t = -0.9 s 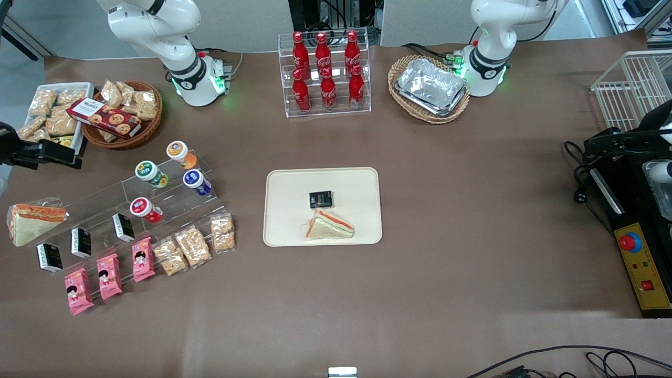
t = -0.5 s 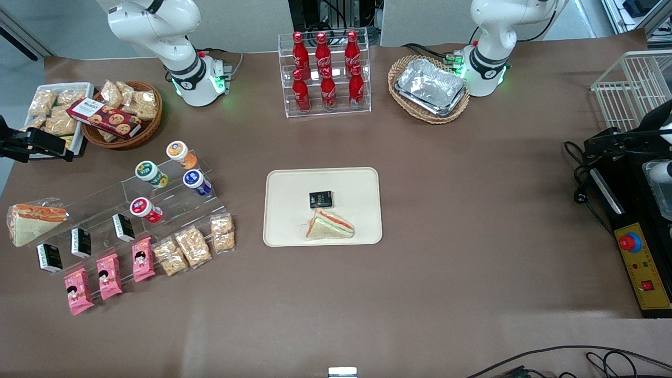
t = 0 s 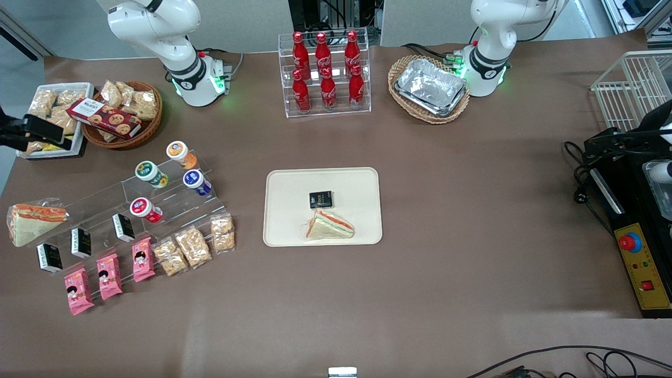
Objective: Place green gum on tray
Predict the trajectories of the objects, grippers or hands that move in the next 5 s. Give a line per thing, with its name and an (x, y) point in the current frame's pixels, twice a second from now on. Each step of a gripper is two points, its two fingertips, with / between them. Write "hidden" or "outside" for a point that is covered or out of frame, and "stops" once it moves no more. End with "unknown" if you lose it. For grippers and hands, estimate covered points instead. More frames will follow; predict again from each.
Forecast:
green gum bottle: (151, 174) (151, 174) (151, 174) (151, 175) (150, 176) (150, 176) (136, 173) (105, 155) (160, 162) (230, 174) (276, 183)
gripper: (31, 147)/(70, 146) (62, 144)/(97, 142) (105, 150)/(136, 147) (126, 159)/(154, 157) (131, 171)/(159, 170) (139, 175)/(156, 174) (127, 172)/(145, 171) (86, 150)/(107, 149) (142, 145)/(164, 143) (227, 168)/(247, 168) (269, 179)/(286, 180)

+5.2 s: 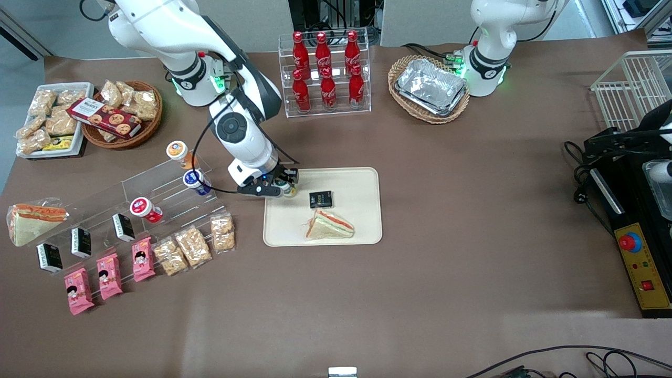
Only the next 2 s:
gripper: (278, 184)/(294, 185) (281, 187)/(297, 188) (273, 189)/(298, 192) (207, 192)/(236, 196) (135, 178)/(166, 177)

